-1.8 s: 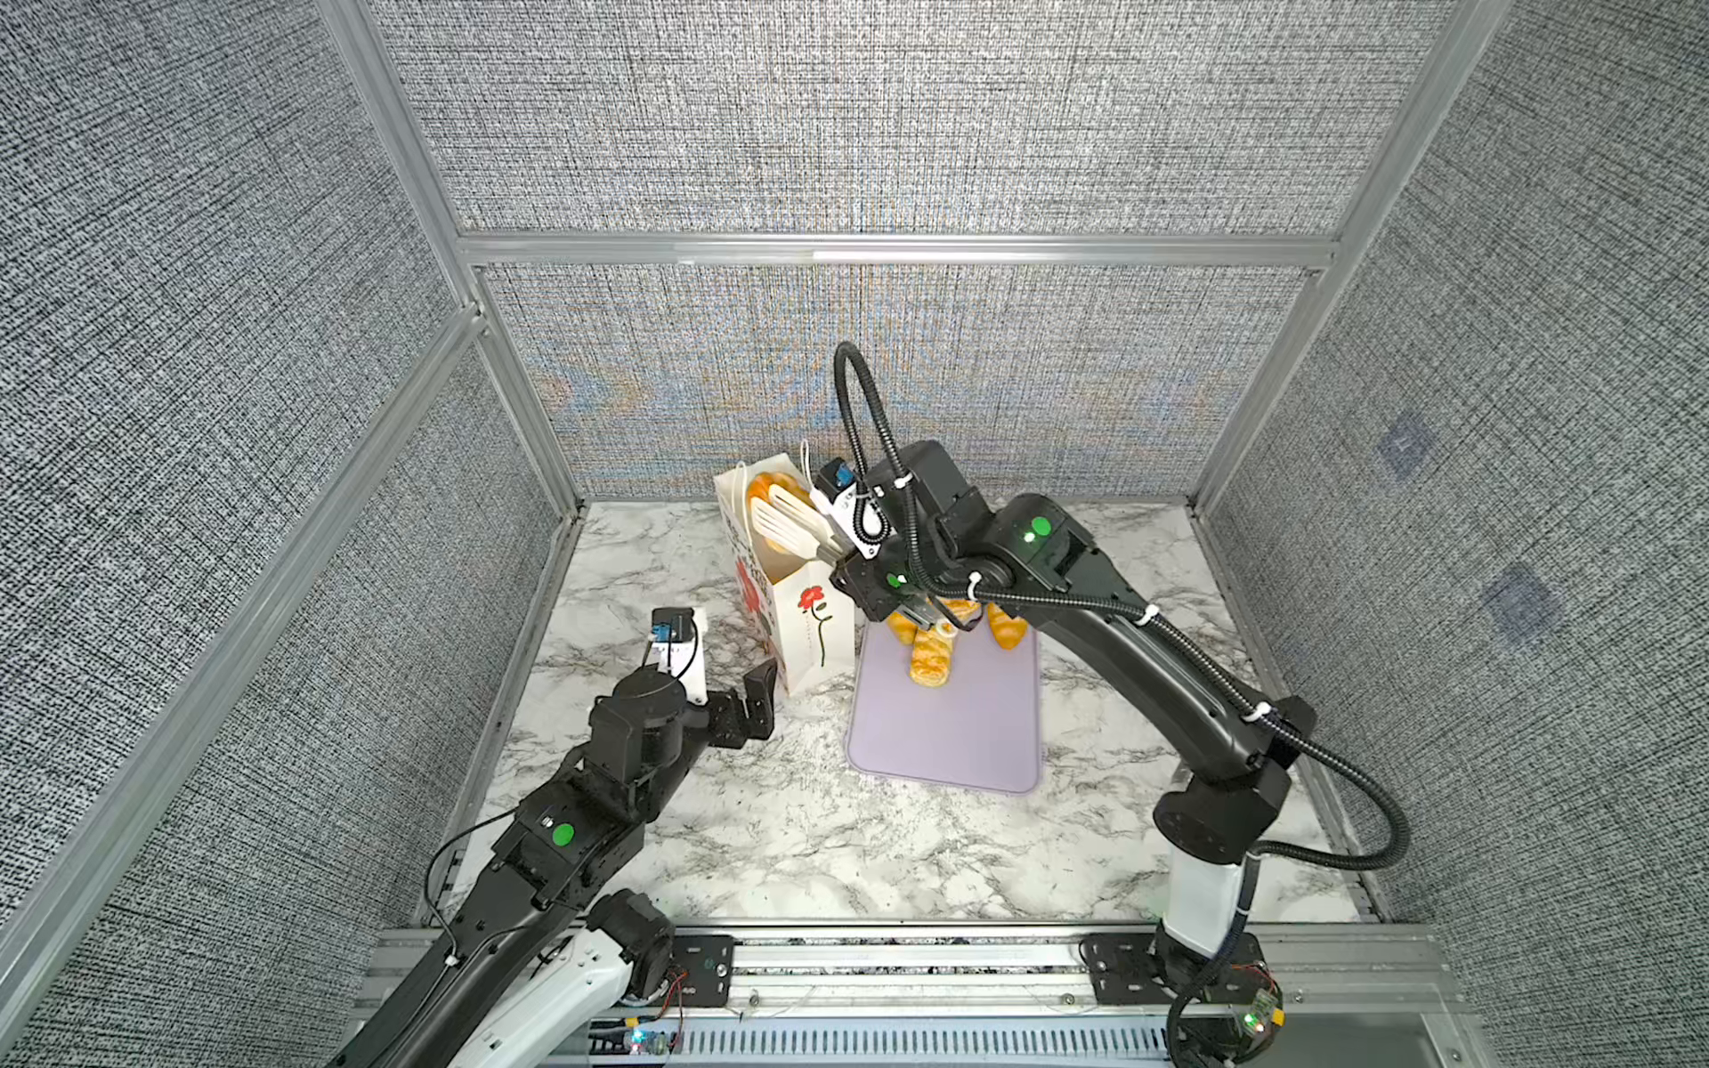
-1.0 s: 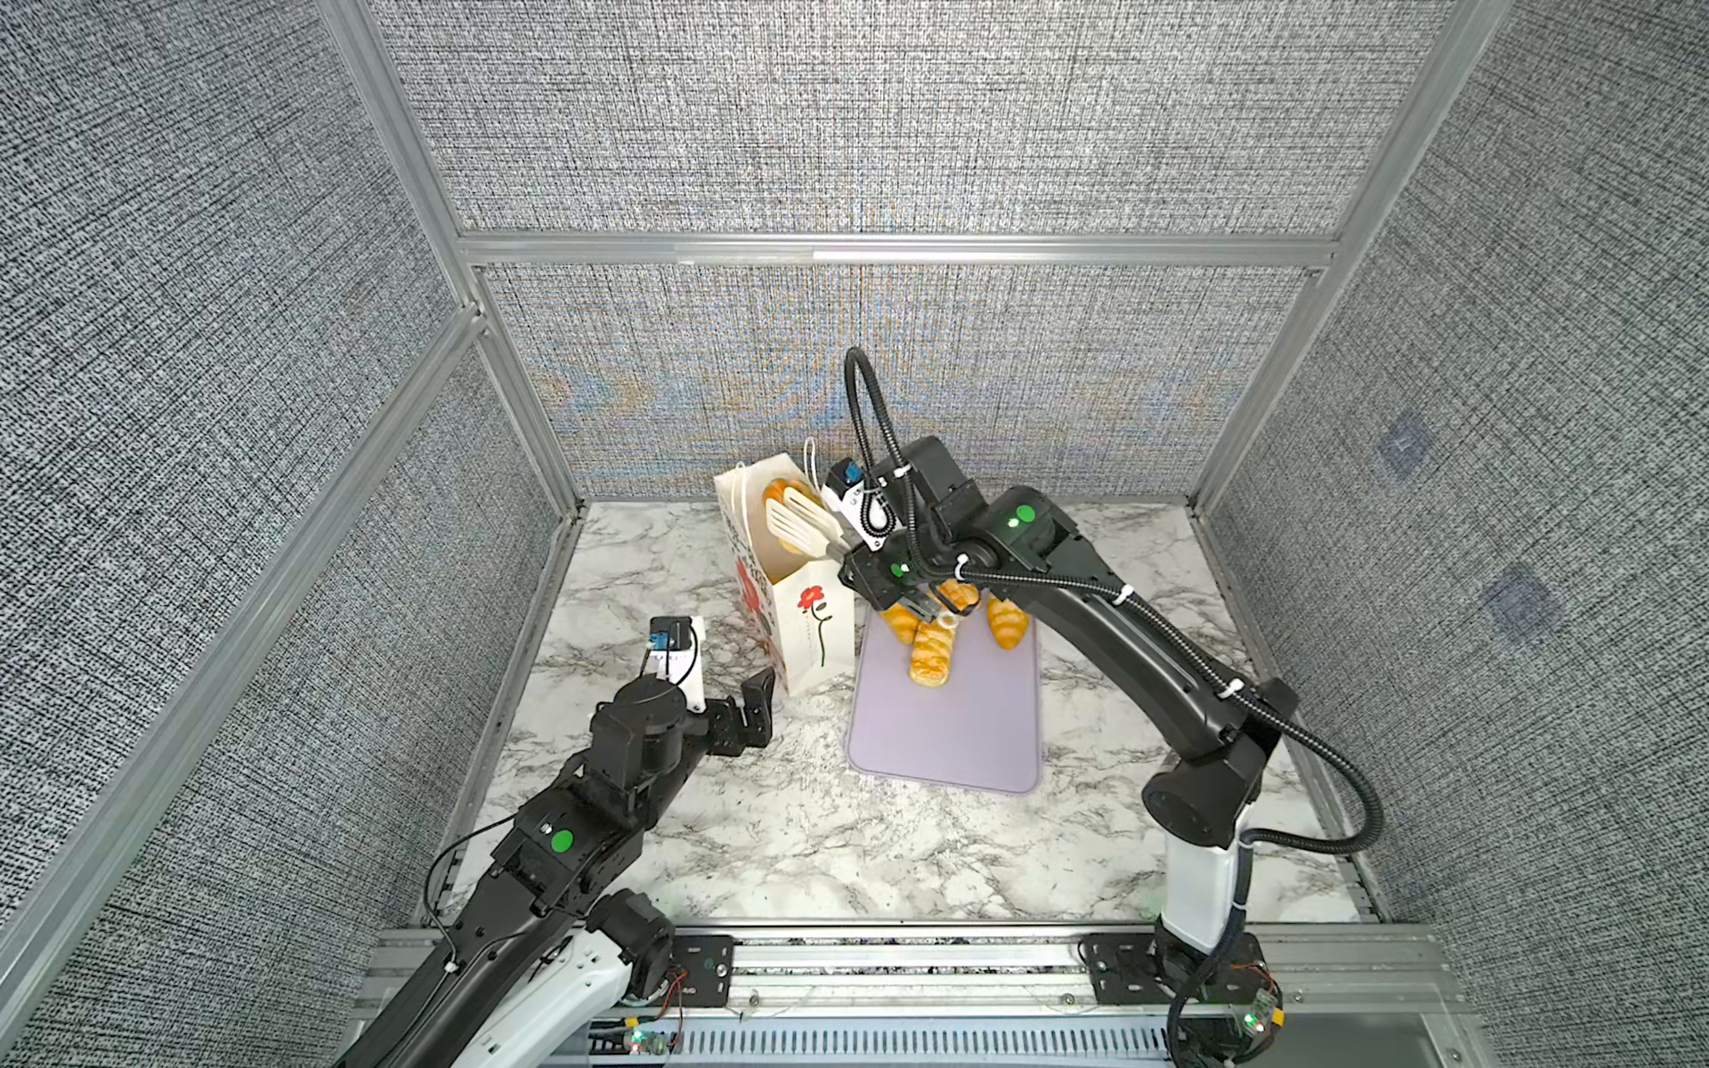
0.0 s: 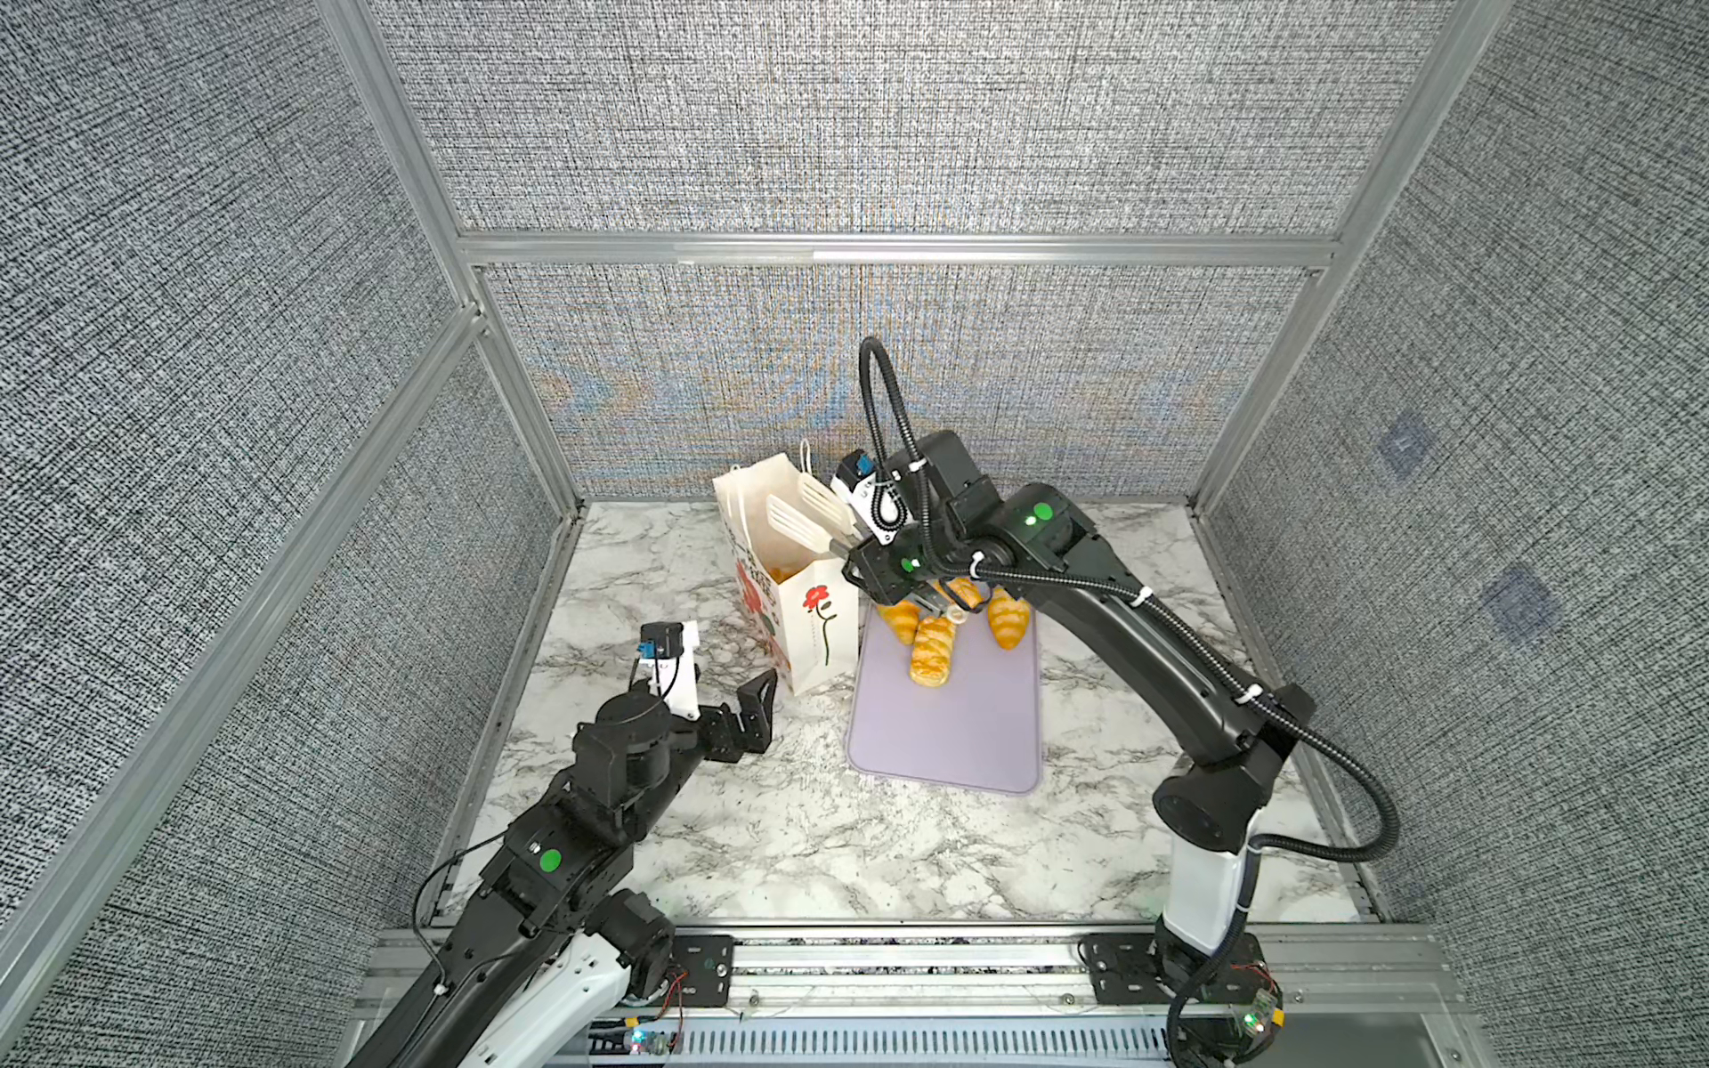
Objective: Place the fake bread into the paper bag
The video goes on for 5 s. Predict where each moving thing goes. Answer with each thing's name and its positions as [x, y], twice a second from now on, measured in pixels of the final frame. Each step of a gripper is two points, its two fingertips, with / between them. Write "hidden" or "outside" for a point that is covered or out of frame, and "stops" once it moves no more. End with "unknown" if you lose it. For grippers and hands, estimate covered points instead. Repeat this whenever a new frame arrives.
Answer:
left gripper: [774, 673]/[745, 686] [782, 673]/[748, 689] [797, 676]/[730, 667] [806, 678]/[738, 670] [811, 684]/[744, 676] [816, 693]/[749, 682] stops
right gripper: [772, 505]/[804, 481] [785, 513]/[817, 486] [813, 516]/[848, 491] [844, 536]/[880, 511] [878, 571]/[917, 550] [912, 622]/[954, 603] [908, 652]/[948, 631] [903, 646]/[943, 629] [920, 646]/[958, 630] stops

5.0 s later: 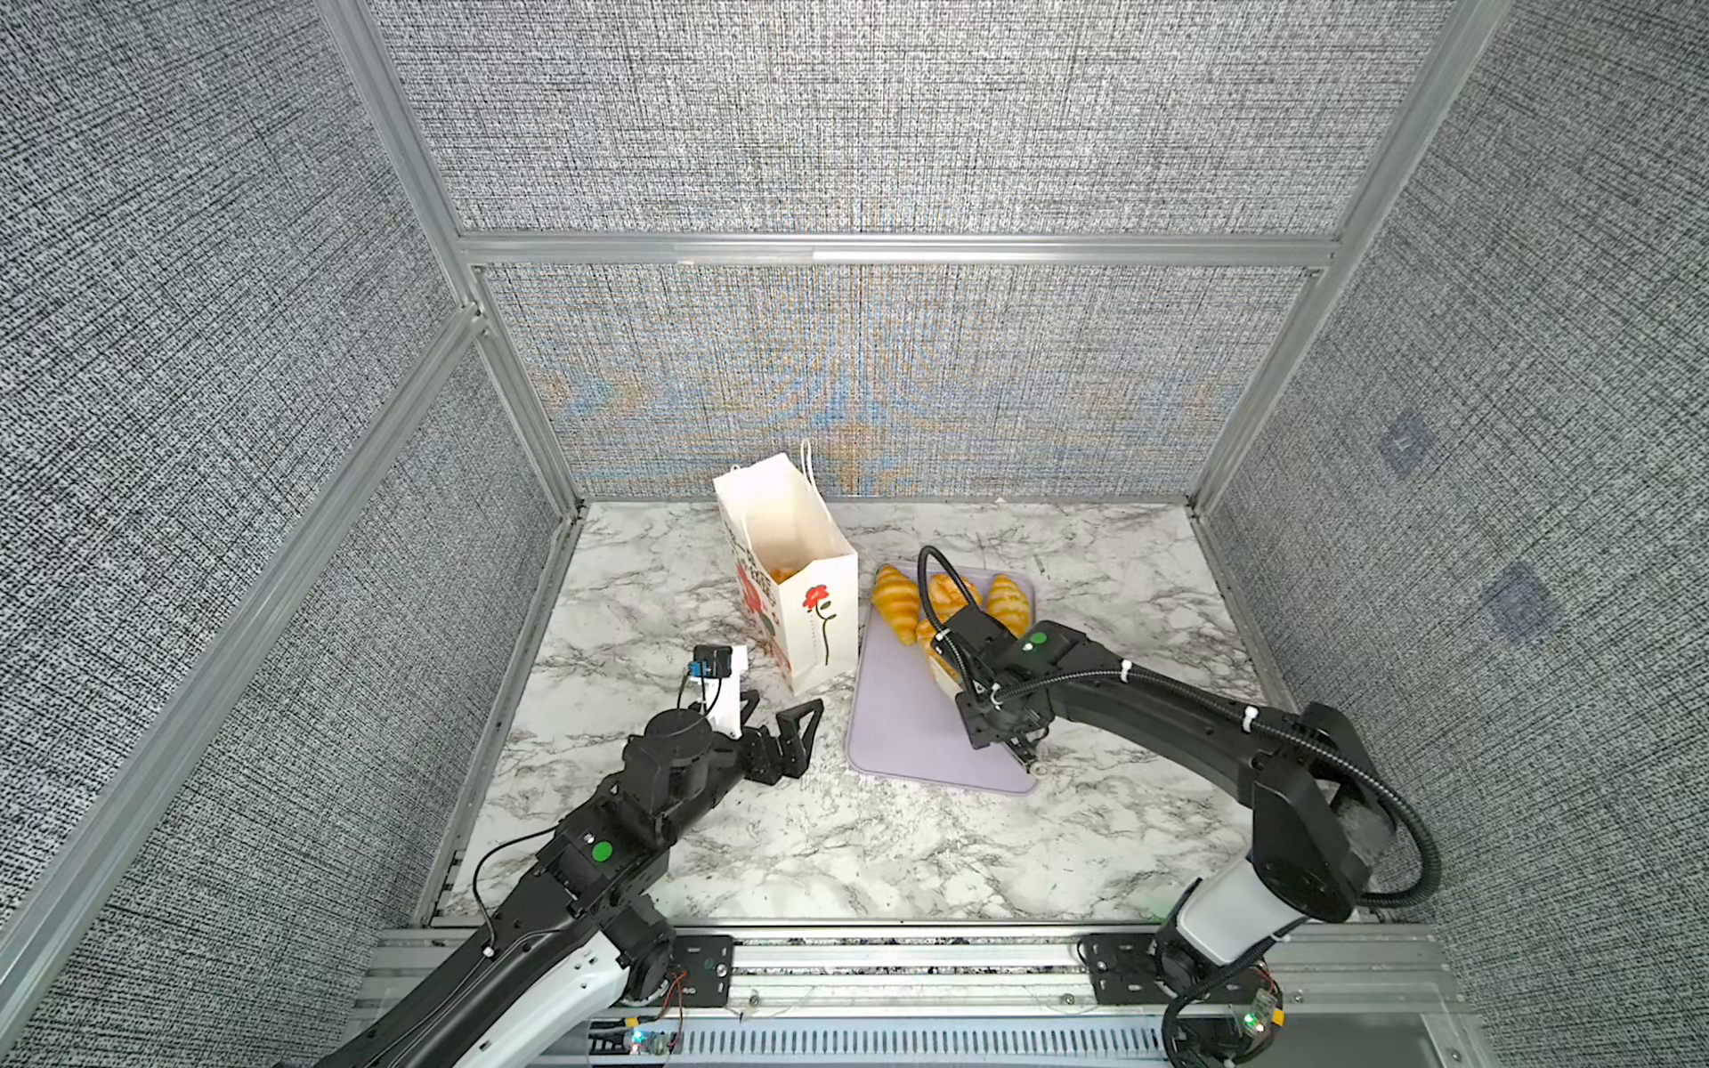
long twisted bread: [943, 649] [939, 646] [937, 646] [937, 646] [943, 649] [935, 650] [926, 650] [915, 626] [907, 595] [897, 558] [866, 525]
left gripper: [823, 702]/[758, 692] [821, 702]/[757, 692] [825, 702]/[761, 694] [833, 705]/[769, 694] [836, 708]/[772, 697] [837, 704]/[772, 693] [838, 699]/[771, 688] [829, 688]/[765, 677] [824, 675]/[763, 667] [819, 667]/[760, 664] [805, 663]/[758, 669]
right gripper: [927, 654]/[959, 635] [923, 649]/[955, 633] [921, 649]/[953, 633] [921, 651]/[953, 633] [921, 657]/[956, 635] [916, 661]/[952, 641] [910, 663]/[947, 645] [898, 639]/[936, 624] [891, 608]/[931, 594] [884, 572]/[924, 556] [854, 542]/[893, 525]

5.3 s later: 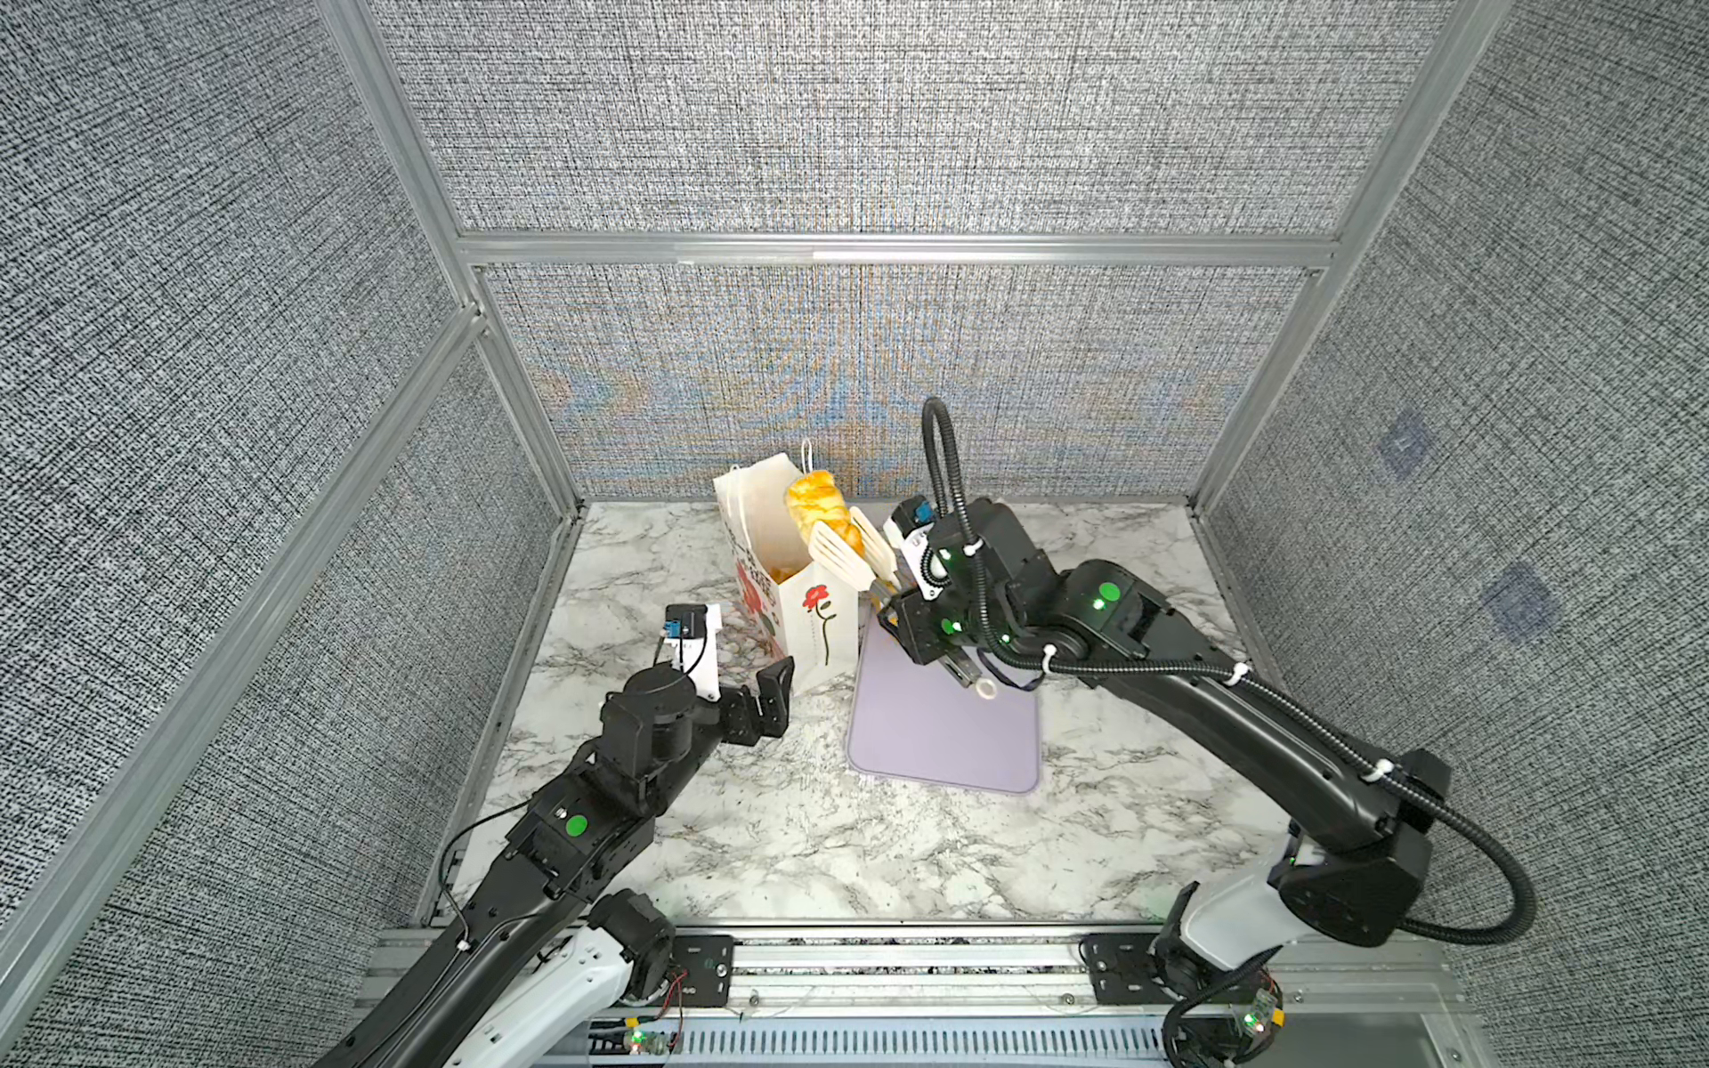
long twisted bread: [825, 513] [798, 503] [786, 532] [790, 569] stops
left gripper: [790, 659]/[758, 673] [787, 667]/[756, 679] [788, 673]/[757, 683] [790, 676]/[758, 687] [793, 680]/[750, 686] [801, 676]/[732, 667] [822, 680]/[753, 670] [849, 685]/[784, 674] [876, 694]/[809, 684] [889, 705]/[825, 694] [897, 716]/[854, 726]
right gripper: [815, 531]/[852, 513] [788, 522]/[825, 501] [776, 518]/[820, 494] [781, 510]/[832, 486] [817, 515]/[869, 489] [863, 521]/[921, 497] [915, 542]/[976, 522] [953, 563]/[1014, 548] [985, 593]/[1039, 582] [999, 614]/[1041, 603] [999, 627]/[1033, 611]

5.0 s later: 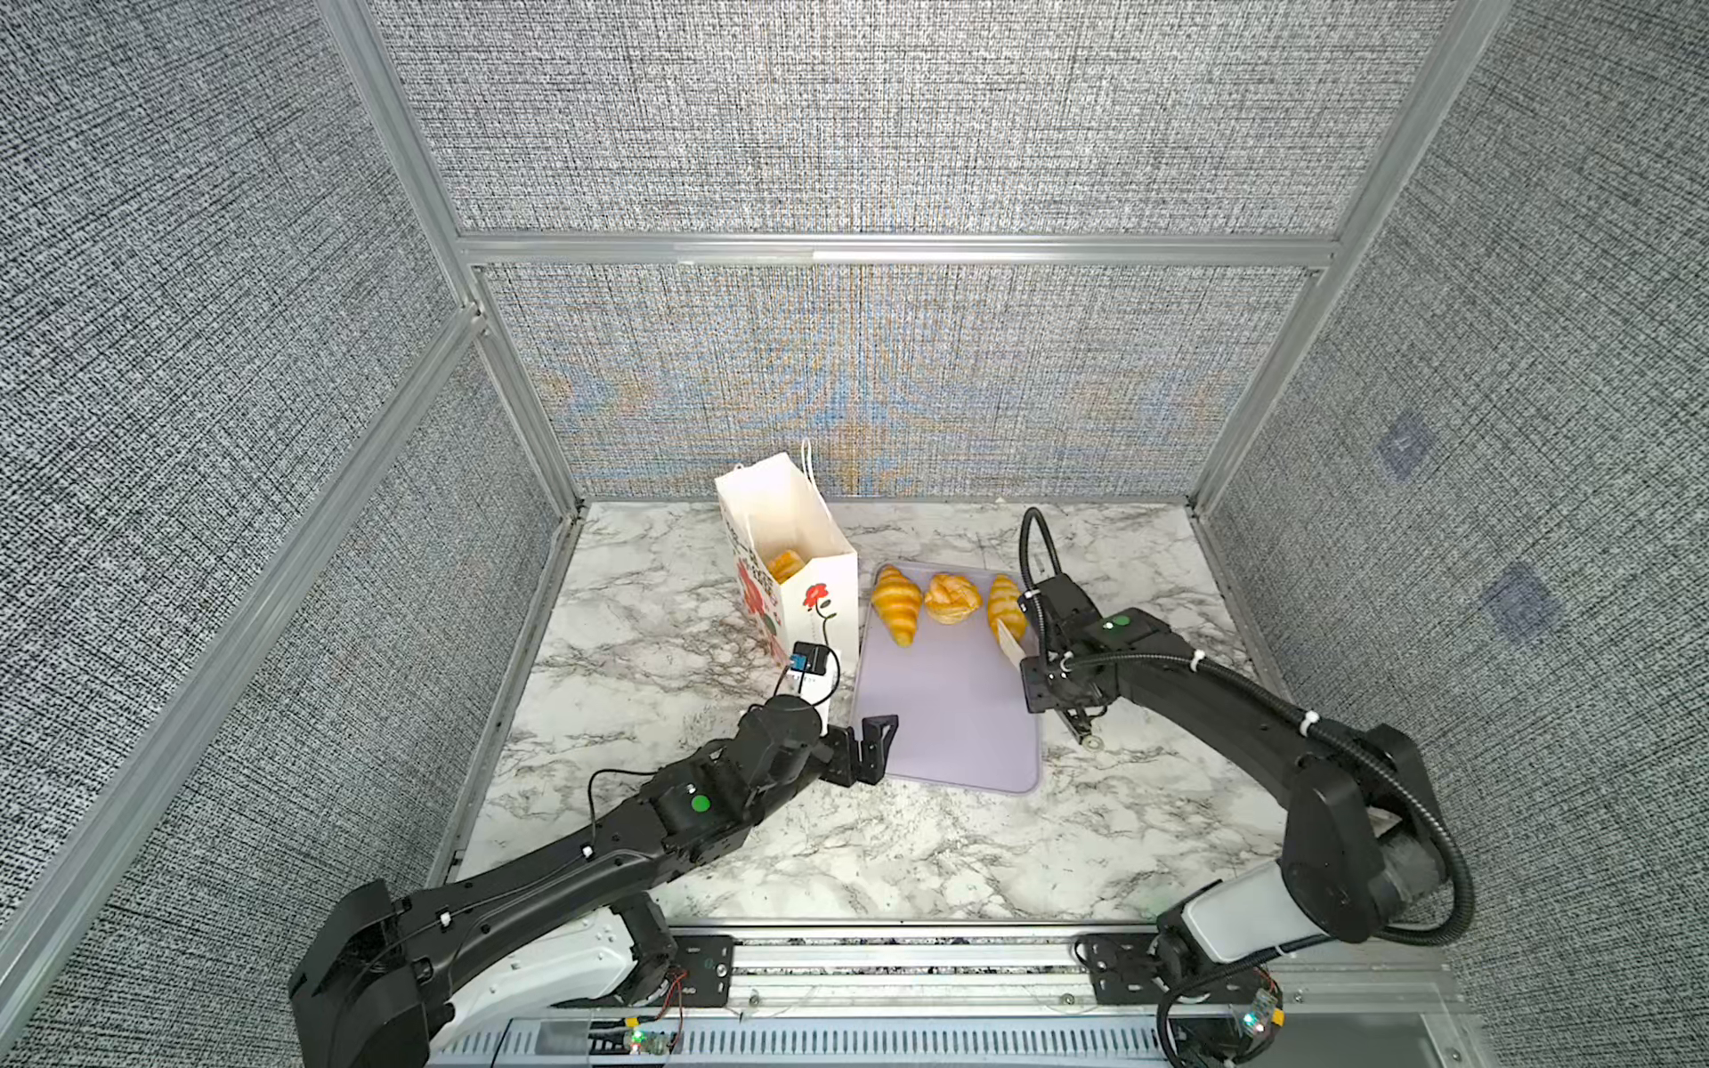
striped croissant: [1007, 614] [1007, 614] [995, 631] [983, 649] [982, 656] [984, 658] [983, 656] [989, 654] [996, 654] [999, 647] [989, 639]
right gripper: [999, 627]/[1033, 611] [991, 620]/[1026, 606] [981, 642]/[1015, 625] [970, 666]/[1004, 646] [967, 669]/[1001, 650] [967, 664]/[1001, 647] [963, 652]/[999, 638] stops

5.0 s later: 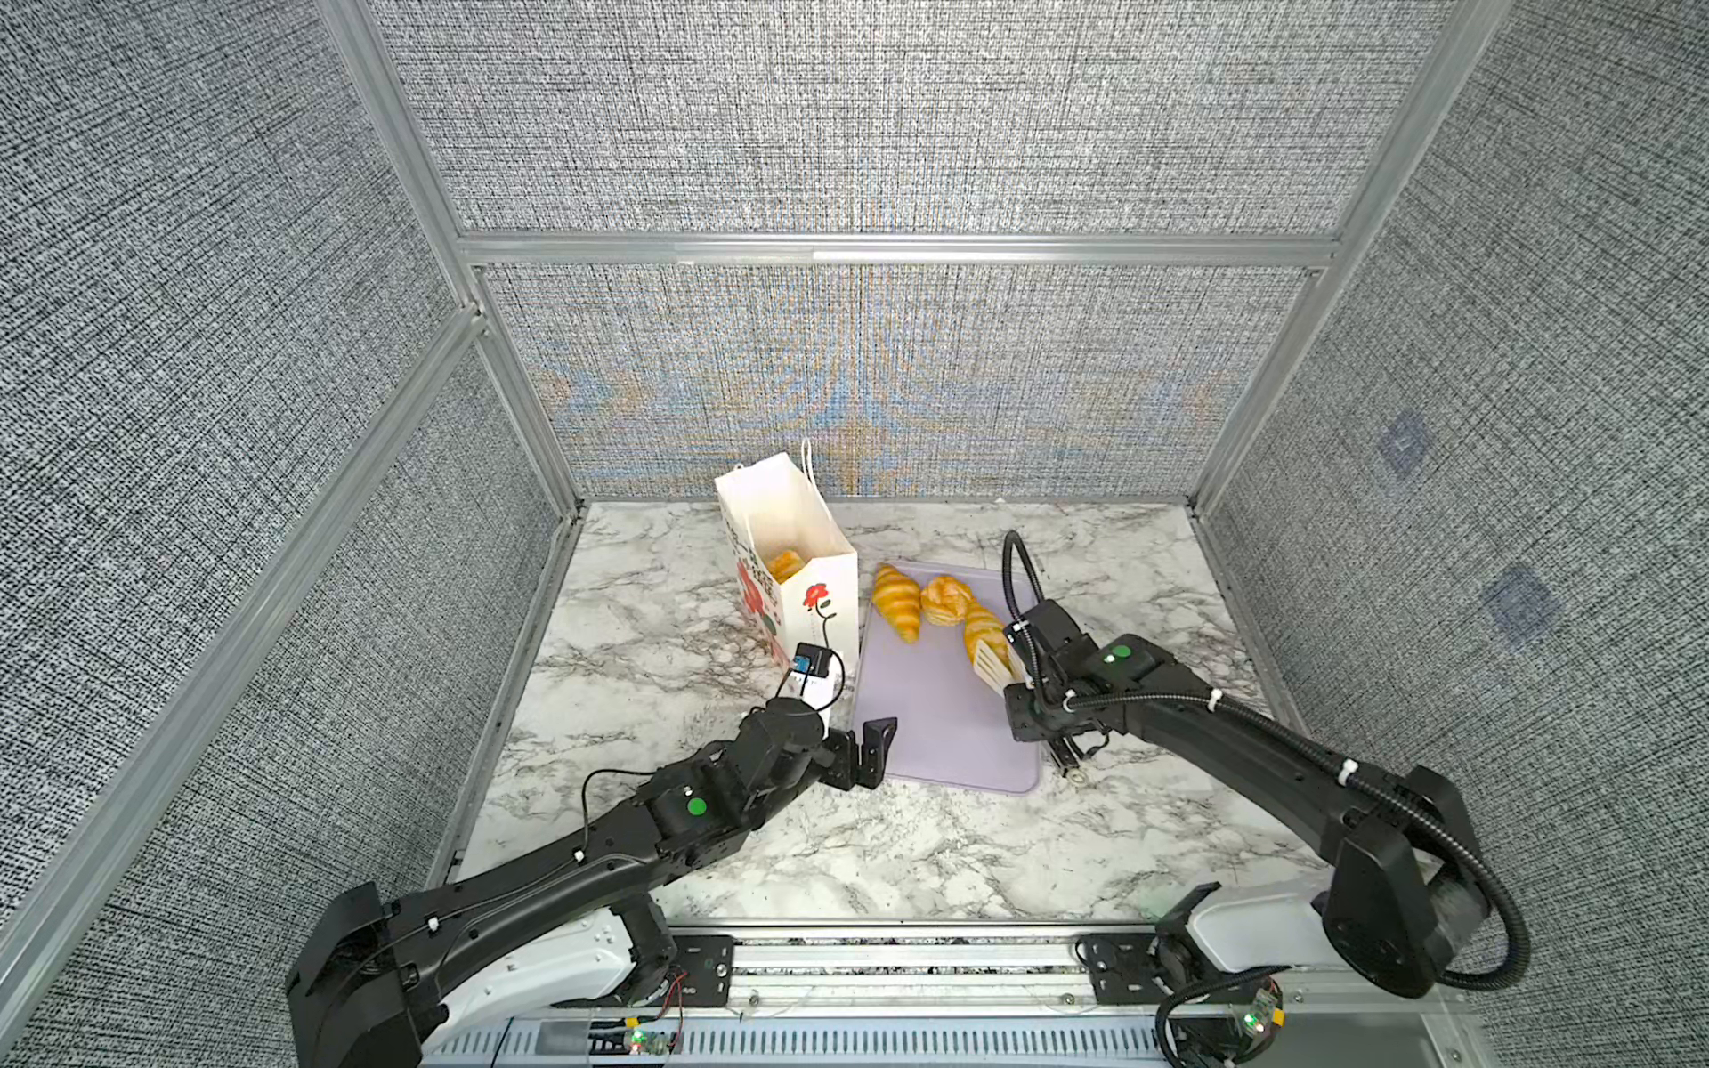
striped croissant: [988, 638] [961, 625] [943, 611] [927, 575] [905, 530] [864, 499] [819, 492] [796, 493] [790, 494] [790, 491] [782, 555]
left gripper: [894, 718]/[857, 729] [881, 714]/[846, 724] [866, 709]/[833, 719] [852, 695]/[824, 708] [841, 677]/[814, 690] [824, 658]/[799, 673] [806, 652]/[783, 668] [793, 660]/[770, 674] [790, 673]/[766, 686] stops
right gripper: [975, 651]/[1007, 635] [950, 643]/[984, 629] [930, 628]/[965, 615] [916, 593]/[951, 579] [896, 551]/[933, 535] [860, 523]/[899, 507] [816, 516]/[855, 500] [793, 515]/[829, 498] [785, 518]/[823, 497] stops

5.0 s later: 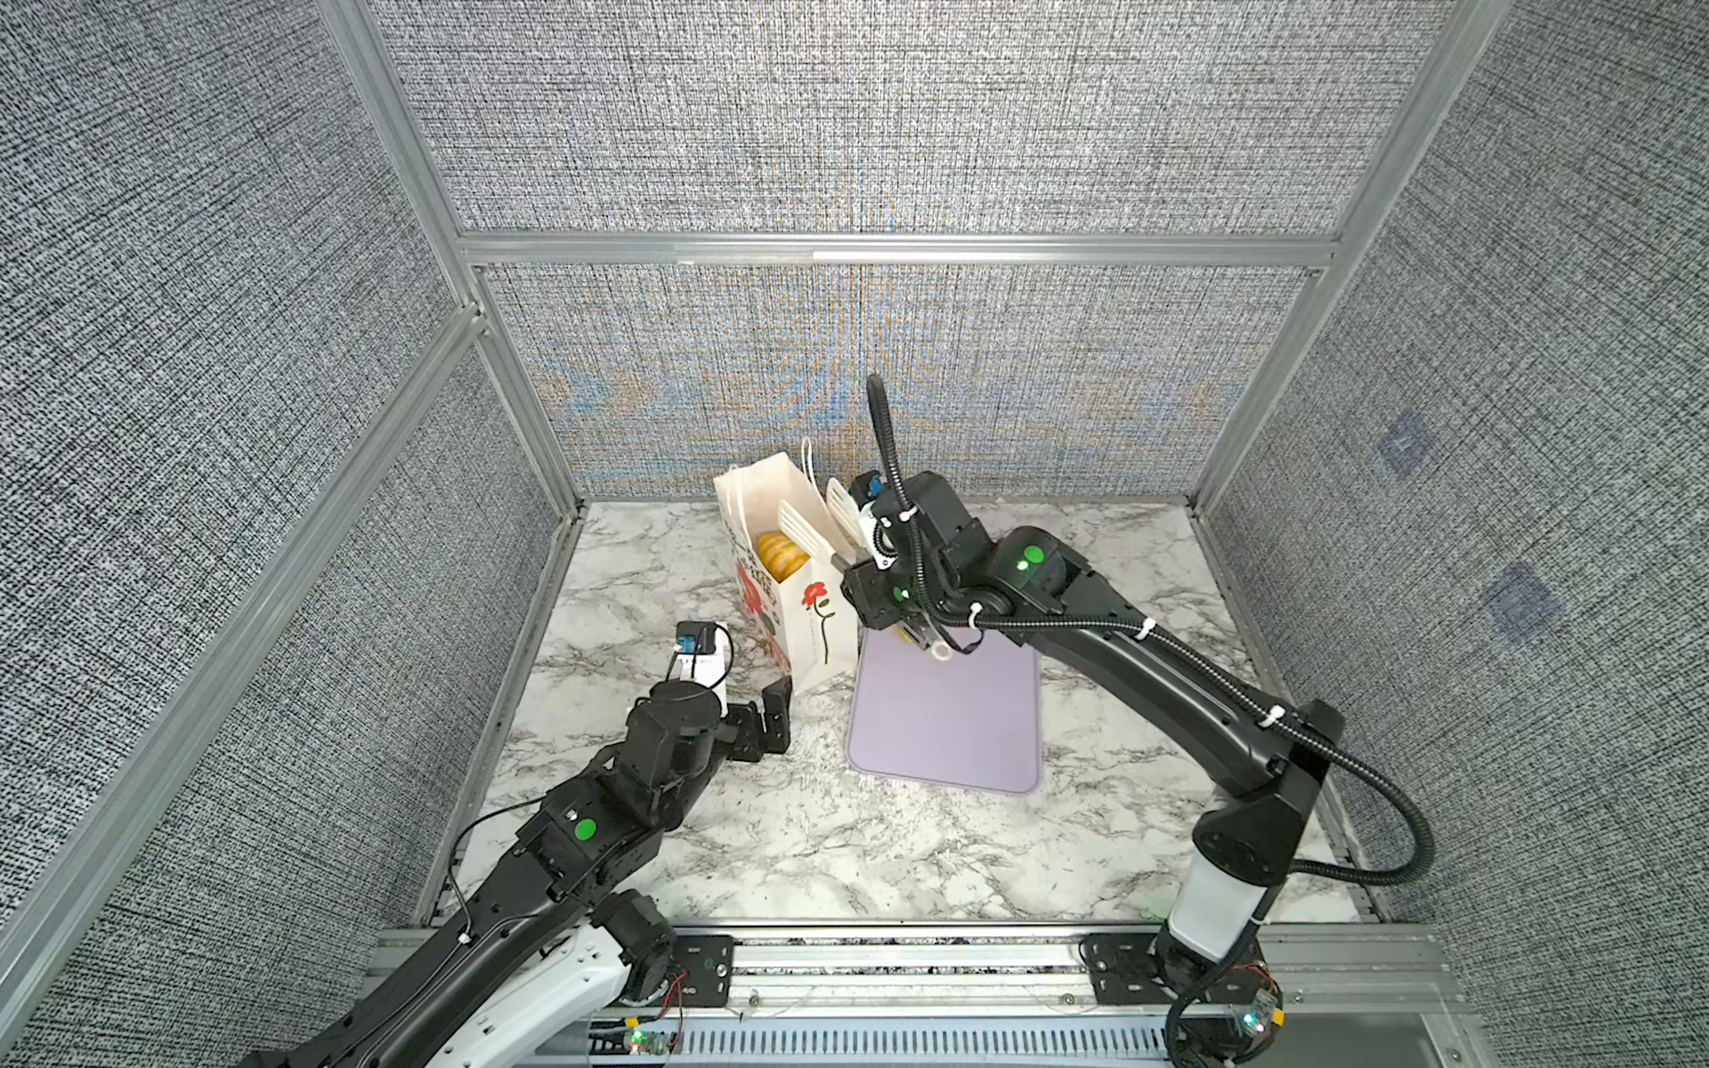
left gripper: [790, 678]/[764, 692] [788, 680]/[761, 693] [801, 676]/[772, 689] [815, 678]/[785, 689] [830, 692]/[801, 702] [839, 698]/[808, 707] stops
right gripper: [780, 510]/[830, 486] [810, 511]/[863, 487] [852, 518]/[905, 494] [900, 537]/[959, 523] [929, 569]/[980, 555] [927, 593]/[973, 575] [939, 611]/[978, 588] [941, 620]/[979, 594] [935, 620]/[976, 594] [927, 611]/[969, 587] [921, 603]/[964, 582]

